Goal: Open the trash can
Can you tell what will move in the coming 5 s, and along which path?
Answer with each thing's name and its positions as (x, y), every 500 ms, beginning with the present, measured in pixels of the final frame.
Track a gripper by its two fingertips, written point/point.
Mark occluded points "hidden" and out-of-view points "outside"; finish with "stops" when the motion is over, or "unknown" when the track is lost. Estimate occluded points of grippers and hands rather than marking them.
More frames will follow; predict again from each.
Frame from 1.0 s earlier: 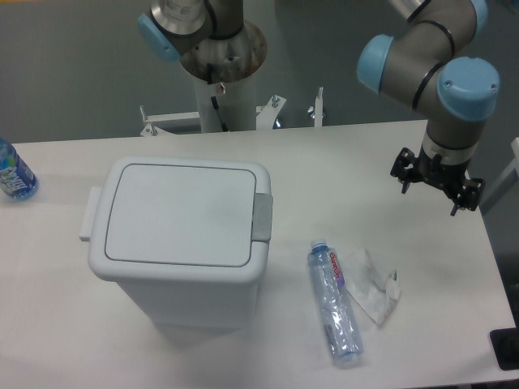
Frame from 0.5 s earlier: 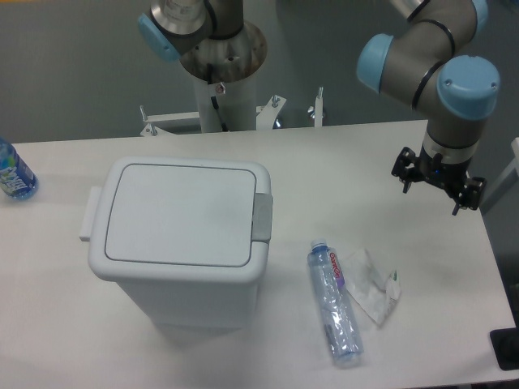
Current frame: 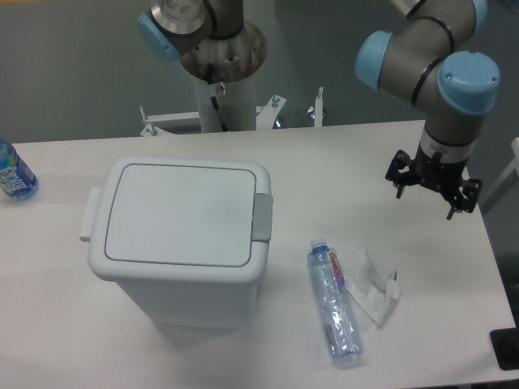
white trash can lid: (180, 215) (180, 215) (180, 215) (180, 215) (180, 215) (180, 215) (180, 215) (179, 215) (178, 215) (169, 207) (139, 185)
gripper: (447, 217)/(401, 196) (437, 226)/(386, 218) (415, 231)/(362, 227) (387, 233)/(332, 232) (351, 232)/(295, 230) (333, 225)/(277, 222) (328, 228)/(272, 224) (320, 233)/(265, 228) stops

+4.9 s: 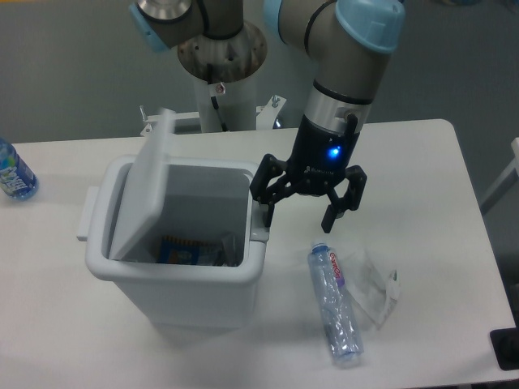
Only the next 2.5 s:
white trash can lid: (143, 186) (105, 179) stops
gripper: (320, 233)/(264, 229) (322, 234)/(266, 229) (364, 221)/(310, 220) (417, 215)/(364, 214) (446, 208)/(393, 204) (450, 206)/(400, 193)

